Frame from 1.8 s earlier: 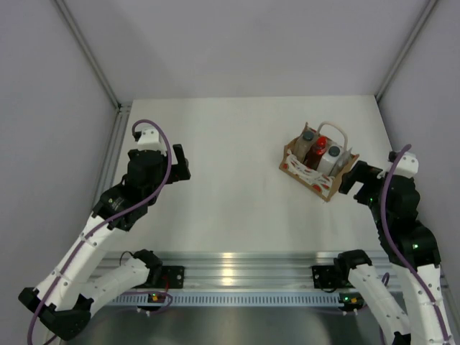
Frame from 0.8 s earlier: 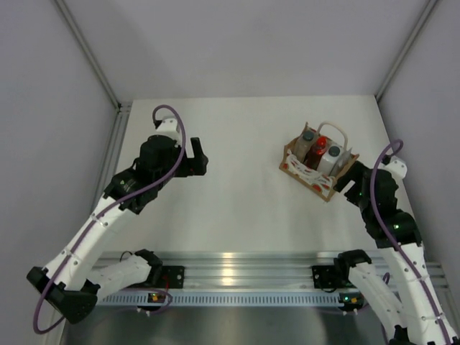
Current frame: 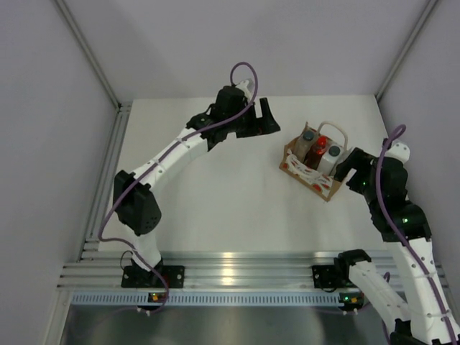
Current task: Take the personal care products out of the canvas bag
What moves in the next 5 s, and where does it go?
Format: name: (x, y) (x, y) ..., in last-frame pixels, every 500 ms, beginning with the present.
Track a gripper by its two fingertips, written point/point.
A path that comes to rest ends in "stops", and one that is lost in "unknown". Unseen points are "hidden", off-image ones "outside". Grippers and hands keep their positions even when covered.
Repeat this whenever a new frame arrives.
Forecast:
silver squeeze tube: (341, 162) (341, 162) (341, 162) (341, 162) (341, 162) (341, 162) (340, 162) (340, 162) (341, 160) (346, 152) (310, 158)
left gripper: (263, 98)/(251, 102) (282, 127)/(274, 127) (292, 145)/(288, 144) (289, 149)/(286, 147) stops
right gripper: (336, 178)/(349, 186) (337, 181)/(350, 188) (334, 179)/(347, 185) (330, 168)/(341, 174) (331, 160)/(341, 167) (335, 160)/(343, 166) (335, 159)/(342, 165) (338, 160)/(341, 163) (343, 158)/(346, 161) (351, 151)/(354, 154) (314, 156)/(318, 160)

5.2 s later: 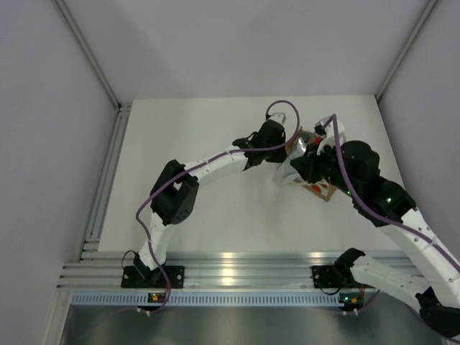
silver squeeze tube: (290, 162) (264, 198) (247, 219) (242, 224) stops
right gripper: (294, 160)/(298, 164) (264, 194)/(267, 198) (244, 214)/(247, 217) (243, 214)/(255, 227) (285, 180)/(300, 187) (308, 161)/(323, 168) (316, 156)/(330, 163) (319, 153)/(333, 160) (322, 151)/(336, 159) (320, 151)/(334, 158) (319, 153)/(334, 161)

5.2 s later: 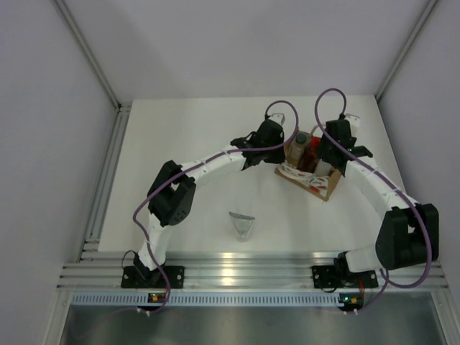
white bottle with dark cap: (325, 162) (325, 163) (327, 164) (331, 163) (336, 159) (323, 163) (291, 185) (276, 201) (267, 208) stops
right gripper: (318, 155)/(333, 162) (317, 157)/(332, 164) (321, 158)/(334, 165) (326, 157)/(339, 164) (333, 152)/(343, 161) (325, 155)/(333, 168) (294, 181)/(305, 192) (272, 193)/(284, 206) (257, 197)/(271, 212) (253, 200)/(269, 219) (267, 190)/(277, 209)

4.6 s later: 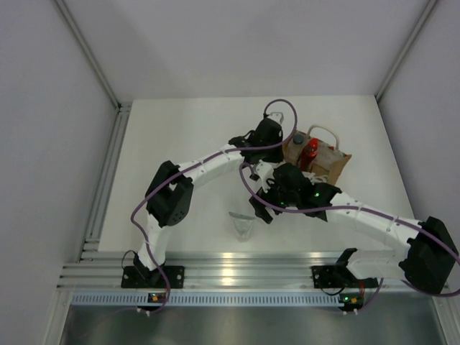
red bottle with red cap: (307, 156) (306, 156) (306, 156) (306, 156) (306, 156) (307, 157) (309, 157) (312, 158) (317, 159) (318, 159) (320, 161)
right gripper: (252, 201)/(269, 221) (271, 187)/(279, 206) (282, 174)/(292, 189) (293, 161)/(305, 172) (303, 149)/(317, 157) (301, 151)/(316, 158) (303, 152)/(316, 159) (306, 153)/(317, 159) (311, 154)/(322, 159) stops

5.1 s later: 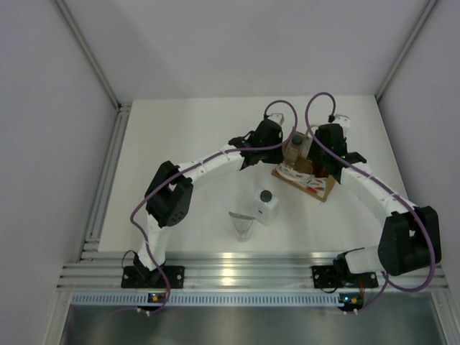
red bottle with red cap: (321, 162) (321, 162) (323, 163) (322, 163) (321, 164) (321, 164) (322, 165) (325, 166) (324, 163) (318, 167) (312, 181)
right gripper: (314, 157)/(325, 162) (315, 157)/(326, 163) (316, 158)/(327, 163) (316, 158)/(327, 164) (316, 159)/(326, 165) (316, 159)/(326, 165) (317, 160)/(327, 166) (320, 160)/(330, 166) (320, 153)/(330, 159) (316, 152)/(326, 160) (310, 163)/(320, 172)

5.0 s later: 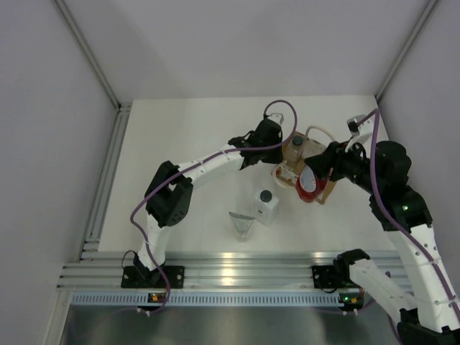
red bottle with red cap: (311, 182) (307, 202) (293, 211) (289, 209) stops
right gripper: (309, 164)/(319, 173) (303, 185)/(313, 194) (286, 198)/(297, 206) (281, 198)/(295, 206) (289, 186)/(305, 193) (296, 159)/(308, 163) (290, 146)/(303, 151) (289, 144)/(303, 150) (291, 145)/(303, 151) (293, 147)/(304, 152) (295, 148)/(306, 153)

